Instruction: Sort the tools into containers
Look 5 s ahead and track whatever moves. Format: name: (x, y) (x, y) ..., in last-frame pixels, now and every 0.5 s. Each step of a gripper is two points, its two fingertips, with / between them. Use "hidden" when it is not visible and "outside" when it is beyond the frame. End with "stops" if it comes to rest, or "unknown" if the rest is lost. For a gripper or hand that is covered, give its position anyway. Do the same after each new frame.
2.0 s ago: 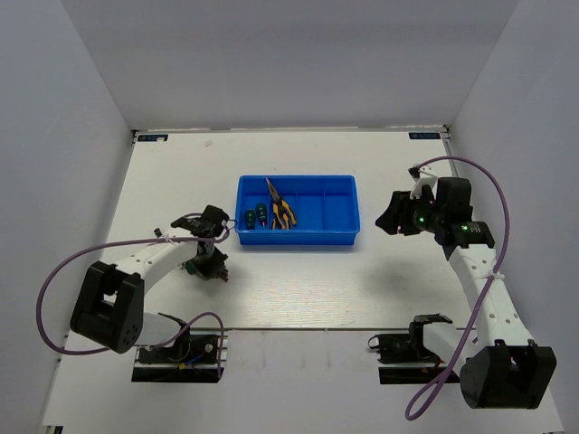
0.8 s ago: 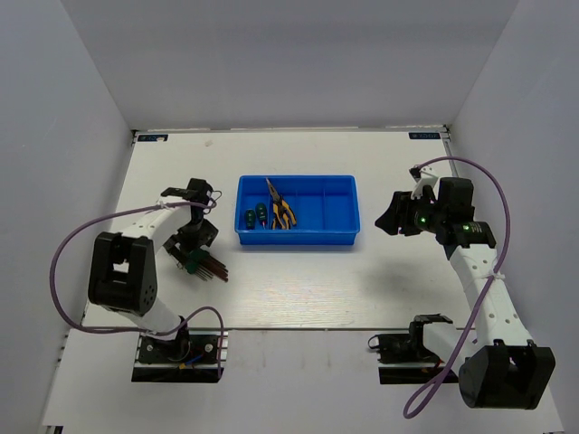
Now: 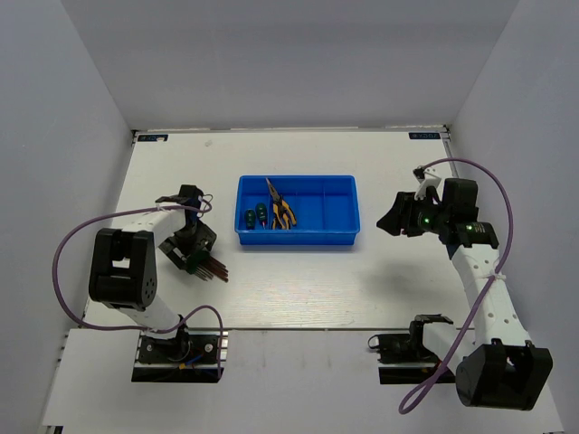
hex key set in green holder: (202, 264) (202, 264) (200, 266) (200, 266) (201, 265) (200, 265) (200, 265) (202, 265) (214, 259) (215, 256) (215, 251)
robot's left gripper: (186, 269)/(207, 252) (185, 270)/(206, 253) (183, 273)/(204, 256) (184, 274)/(206, 257) (185, 272)/(207, 255) (185, 271)/(206, 255) (185, 271)/(206, 255) (185, 267)/(206, 253) (198, 263)/(210, 254) (197, 264)/(209, 256) (196, 255)/(208, 247)

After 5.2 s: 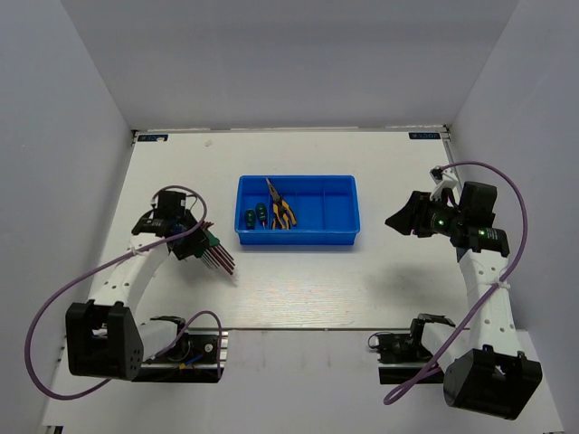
hex key set in green holder: (214, 249) (214, 232) (219, 217) (234, 205) (255, 194) (285, 187) (308, 191) (312, 198) (310, 201) stops
robot's left gripper: (194, 251)/(206, 243) (191, 235)/(204, 227) (198, 222)/(211, 214) (213, 207)/(226, 200) (237, 194)/(249, 188) (266, 184)/(279, 180) (291, 187)/(304, 184) (301, 192)/(315, 191) (292, 193)/(306, 193) stops

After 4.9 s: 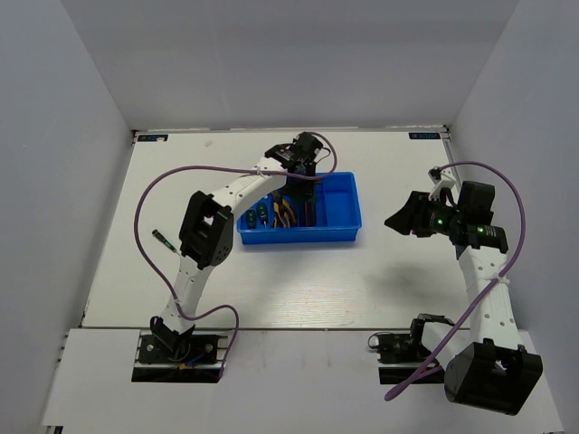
thin green and black screwdriver: (168, 244) (168, 244) (168, 244) (168, 244) (168, 244) (168, 244) (170, 244) (188, 235) (263, 164) (322, 190) (337, 204)
robot's left gripper: (293, 196)/(307, 197) (294, 191)/(315, 193) (266, 197)/(266, 197) (182, 246)/(207, 232) (156, 239)/(173, 225) (152, 247)/(165, 237) (156, 238)/(159, 236) (177, 224)/(180, 221) (252, 131)/(255, 130) (332, 182)/(335, 182) (339, 187)/(343, 187)

